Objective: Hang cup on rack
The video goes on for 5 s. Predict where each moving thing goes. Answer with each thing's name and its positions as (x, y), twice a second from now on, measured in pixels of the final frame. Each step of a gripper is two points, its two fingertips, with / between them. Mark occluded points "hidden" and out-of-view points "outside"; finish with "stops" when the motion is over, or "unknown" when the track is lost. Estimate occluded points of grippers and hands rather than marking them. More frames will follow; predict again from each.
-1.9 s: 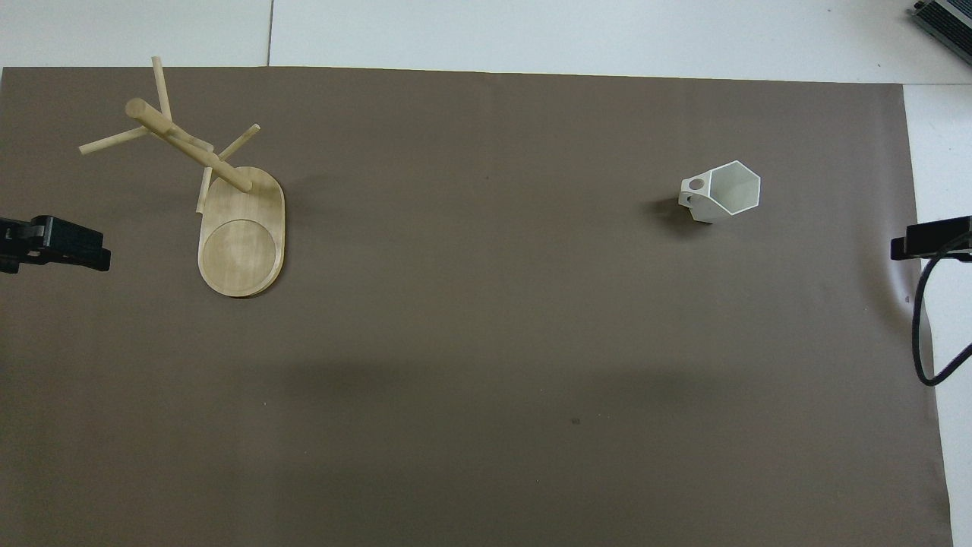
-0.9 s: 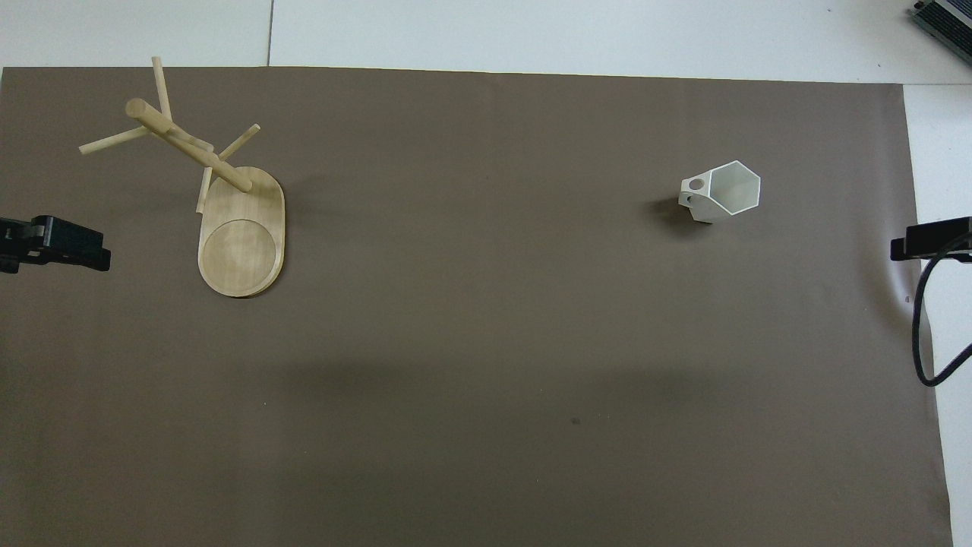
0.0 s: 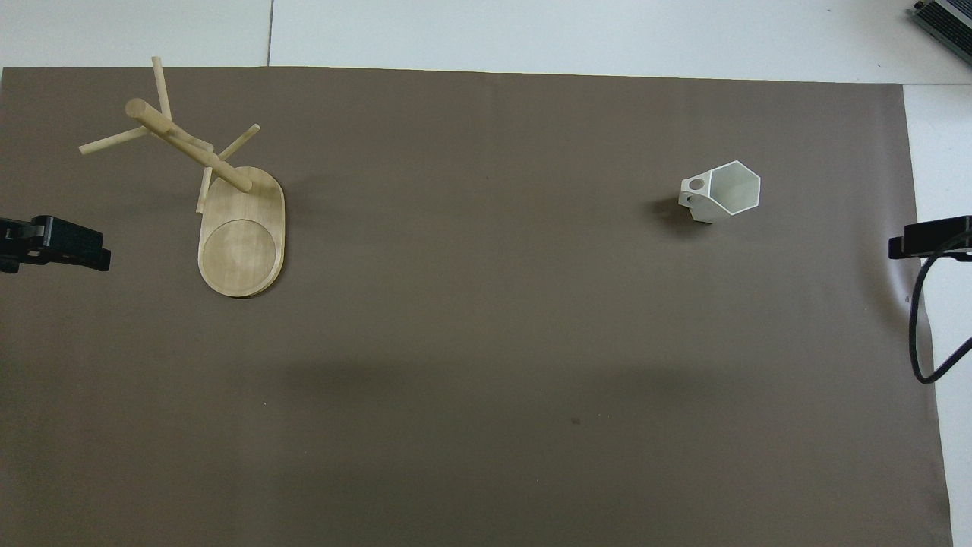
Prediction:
robot's right gripper: outside/(897, 249) (962, 238)/(884, 230) (907, 206)/(837, 201) (837, 188)/(777, 185) (813, 186)/(757, 182) (802, 189)/(747, 186) (793, 191)/(740, 189) (776, 196)/(735, 194) (767, 196)/(741, 195) (756, 194)/(751, 194) (756, 196)/(754, 196)

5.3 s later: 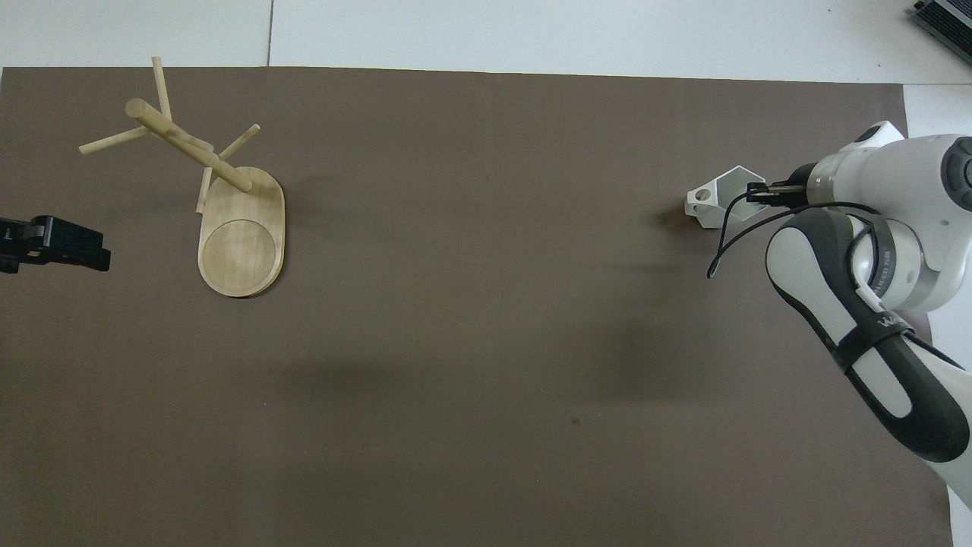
white faceted cup: (727, 198) (726, 202) (737, 211) (748, 208) (705, 195) (622, 181) (517, 174) (411, 173) (337, 188) (319, 203) (318, 203)
robot's left gripper: (99, 260)/(13, 263) (100, 260)/(13, 263) (109, 262)/(23, 264) (142, 292)/(64, 320) (176, 314)/(108, 364) (205, 303)/(161, 376) (230, 231)/(226, 315) (259, 194)/(271, 278) (295, 185)/(313, 264) (288, 179)/(306, 259) (287, 181)/(304, 260)
robot's right gripper: (756, 197)/(754, 197) (755, 201)/(753, 201) (767, 209)/(765, 209) (800, 202)/(797, 202) (744, 193)/(742, 193) (663, 187)/(660, 187) (544, 171)/(542, 170) (462, 186)/(460, 184) (388, 206)/(386, 205) (376, 221)/(373, 220) (372, 224)/(369, 222)

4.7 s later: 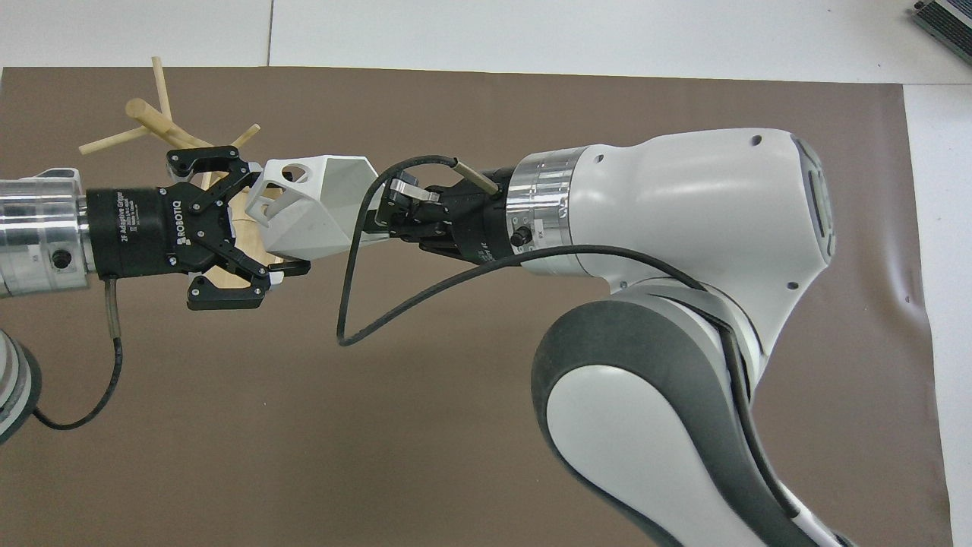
white faceted cup: (316, 205) (319, 202) (316, 201) (305, 198) (291, 198) (266, 191) (270, 184) (261, 185) (253, 176) (246, 169) (238, 164)
robot's left gripper: (287, 180)/(305, 261) (293, 191)/(306, 255) (292, 192)/(304, 254) (276, 187)/(289, 248) (268, 197)/(281, 256) (229, 191)/(249, 243) (236, 196)/(267, 233) (226, 198)/(261, 231) (223, 193)/(260, 221) (211, 187)/(251, 211) (207, 186)/(248, 207)
robot's right gripper: (374, 224)/(371, 222) (375, 220)/(372, 218) (374, 222)/(370, 219) (395, 239)/(351, 213) (417, 250)/(353, 212) (476, 218)/(411, 192) (613, 149)/(550, 135) (730, 122)/(668, 133) (825, 152)/(766, 172) (900, 188)/(833, 216) (922, 238)/(846, 247)

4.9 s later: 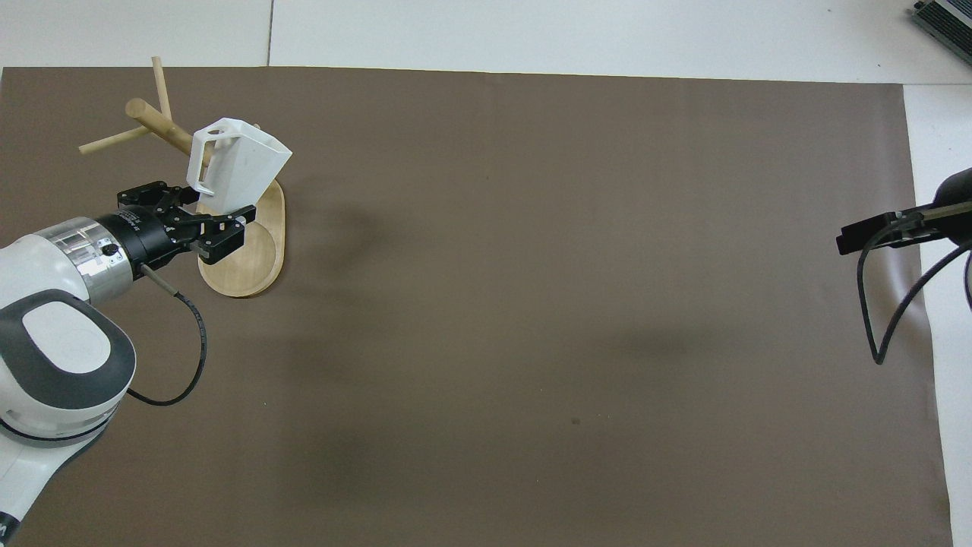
white faceted cup: (238, 164) (234, 161) (228, 160) (223, 158) stops
robot's left gripper: (208, 186)/(248, 208) (205, 186)/(247, 204) (202, 186)/(243, 201) (199, 186)/(241, 199) (188, 183)/(238, 198) (179, 181)/(234, 202) (141, 180)/(192, 224) (88, 164)/(135, 229) (107, 165)/(112, 242) (126, 190)/(84, 251) (88, 230)/(6, 257)

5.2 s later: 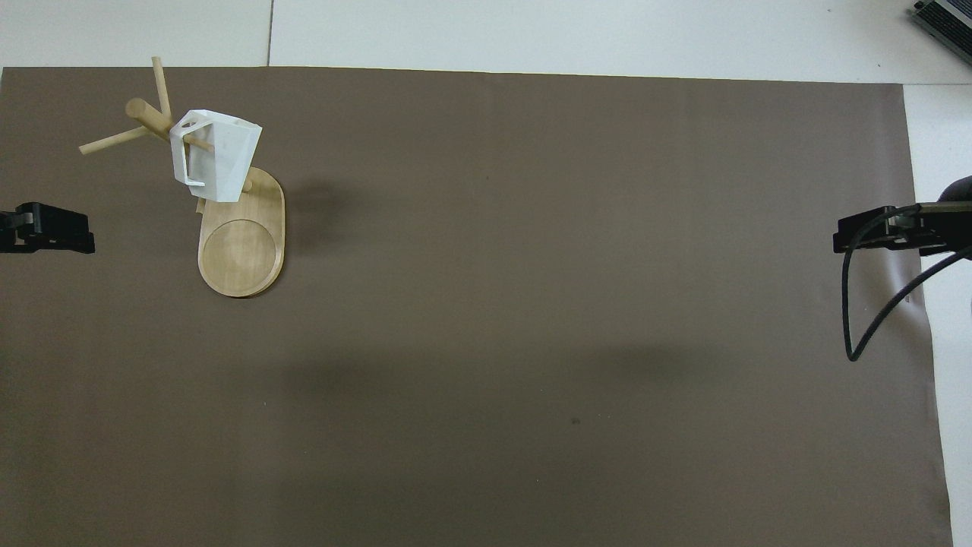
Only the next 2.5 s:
robot's left gripper: (83, 242)/outside (96, 257)/(6, 257) (104, 262)/(19, 264) stops

